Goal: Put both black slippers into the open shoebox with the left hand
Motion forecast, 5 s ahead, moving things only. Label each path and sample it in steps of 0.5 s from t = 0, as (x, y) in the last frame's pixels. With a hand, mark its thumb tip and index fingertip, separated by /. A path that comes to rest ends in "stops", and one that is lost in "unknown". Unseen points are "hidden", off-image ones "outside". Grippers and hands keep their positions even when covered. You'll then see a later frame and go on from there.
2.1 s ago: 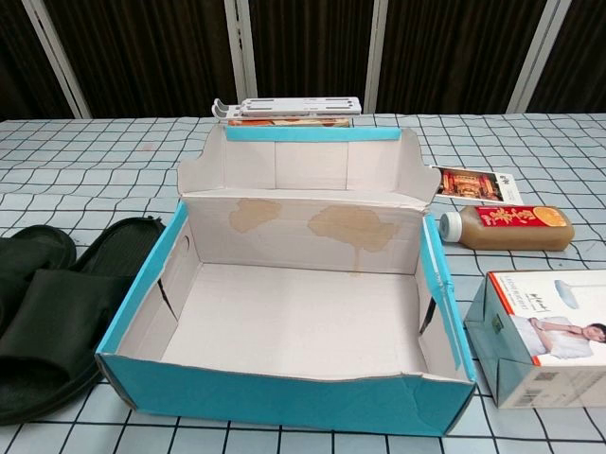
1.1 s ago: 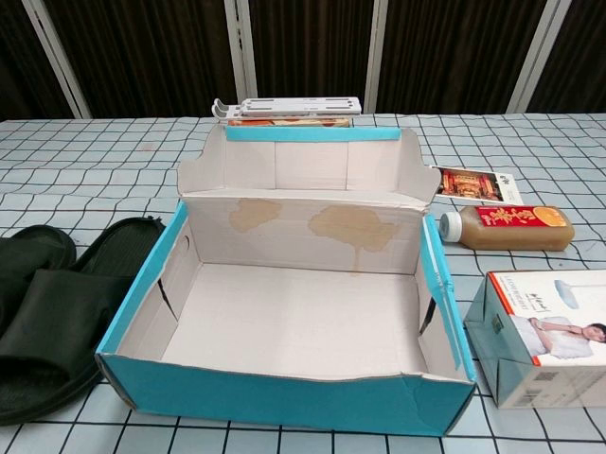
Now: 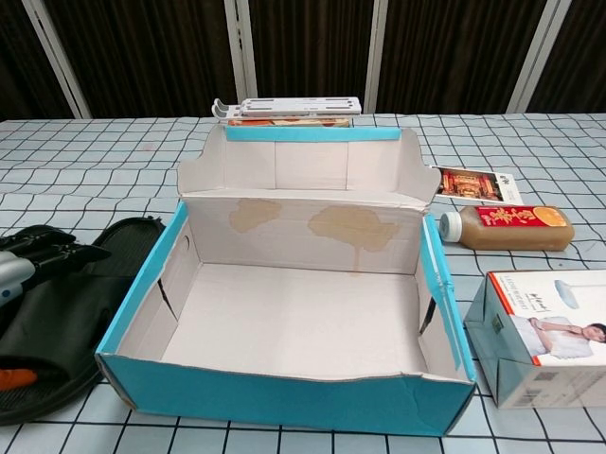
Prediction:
black slipper: (64, 320) (64, 321) (61, 316) (55, 253) (45, 133) (209, 139) (263, 192) (248, 205) (249, 193) (275, 206) (285, 217)
five-fingered robot hand: (36, 376)/(111, 253) (42, 374)/(110, 263) (33, 363)/(92, 269) (18, 288)/(74, 204) (3, 146)/(49, 88) (170, 133)/(270, 67) (247, 178)/(356, 153) (230, 193)/(326, 176) (234, 184)/(324, 171) (259, 197)/(348, 192) (272, 211)/(359, 209)

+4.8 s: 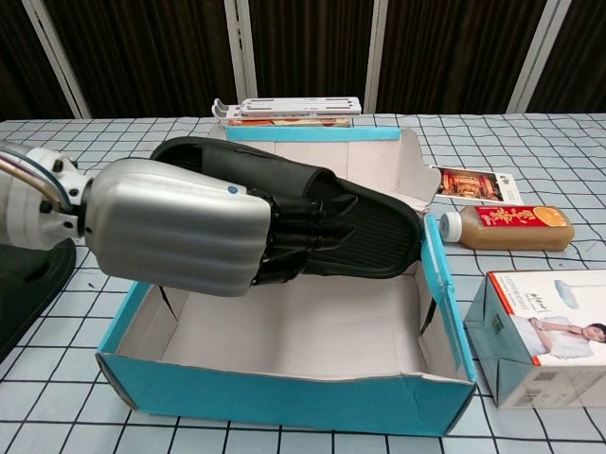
black slipper: (282, 209) (289, 230) (276, 233) (298, 232) (293, 243) (290, 248) (287, 256) stops
five-fingered robot hand: (270, 201)/(357, 199) (275, 224)/(362, 224) (262, 228)/(348, 231) (286, 226)/(371, 227) (280, 236)/(366, 236) (279, 238)/(368, 232) (270, 244)/(366, 233) (244, 242)/(349, 228) (218, 232)/(333, 213) (208, 216)/(345, 184) (205, 220)/(353, 183)

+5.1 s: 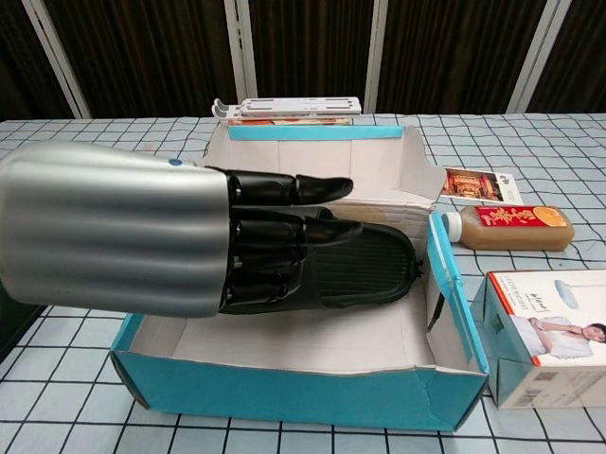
five-fingered robot hand: (204, 222)/(353, 184) (99, 143)/(216, 83) outside outside outside outside (0, 312)/(19, 196) (0, 307)/(30, 214) (0, 305)/(35, 227) (0, 305)/(24, 241) (0, 290)/(12, 229)

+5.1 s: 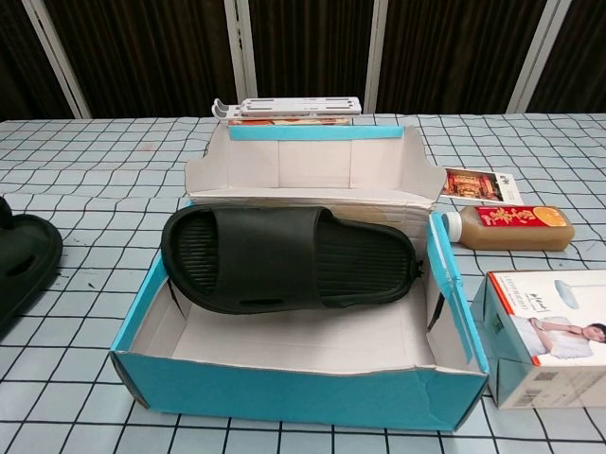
black slipper: (286, 258) (286, 258) (286, 258) (286, 258) (286, 258) (286, 258) (286, 258) (286, 259) (276, 267) (276, 267) (281, 267)
black slipper: (0, 288) (0, 189) (43, 77) (125, 94) (211, 176) (265, 223) (298, 248) (301, 288) (254, 310) (227, 314) (269, 300)
turquoise shoebox: (304, 286) (304, 286) (304, 286) (304, 286) (304, 286) (304, 286) (304, 286) (303, 287) (286, 301) (285, 301) (288, 295)
five-fingered robot hand: (0, 287)/(9, 225) outside outside (227, 104)/(438, 26) (270, 164)/(458, 111) (320, 219)/(494, 188) (355, 246)/(534, 222) (355, 288)/(544, 295) (303, 322)/(491, 354) (285, 317)/(480, 317) (330, 276)/(522, 234)

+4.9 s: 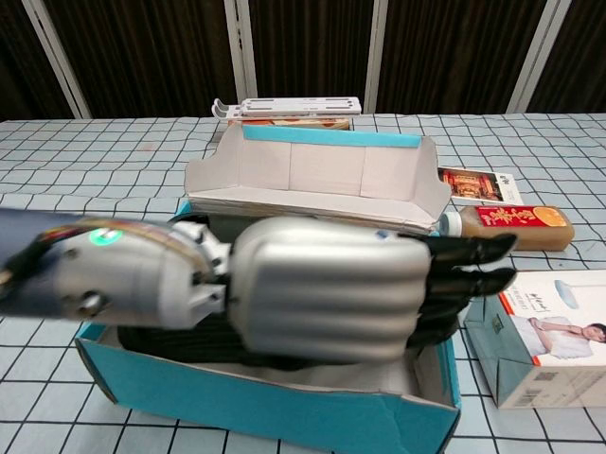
black slipper: (280, 267) (283, 269) (283, 269) (283, 269) (283, 269) (283, 269) (283, 269) (286, 271) (292, 274) stops
black slipper: (265, 301) (282, 295) (278, 293) (279, 297) (286, 299) (286, 299) (286, 299) (292, 301) (301, 305) stops
five-fingered robot hand: (327, 279)/(517, 239) (346, 265)/(540, 211) (321, 260)/(501, 206) (281, 245)/(454, 178) (248, 208)/(404, 132) (259, 203)/(364, 118) (291, 240)/(352, 137) (296, 274)/(337, 197) (298, 299)/(322, 250) (288, 304)/(306, 262) (299, 265)/(340, 197)

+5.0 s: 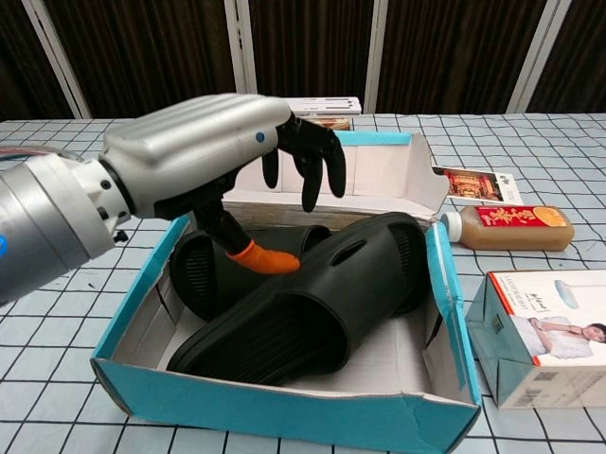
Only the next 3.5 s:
black slipper: (301, 302) (301, 302) (301, 303) (297, 311) (286, 321) stops
turquoise shoebox: (295, 295) (295, 295) (295, 295) (293, 297) (282, 301) stops
five-fingered robot hand: (299, 265)/(340, 197) (356, 246)/(399, 167) (391, 266)/(430, 195) (390, 295)/(421, 238) (382, 308)/(412, 255) (380, 297)/(423, 232) (248, 239)/(319, 138) outside

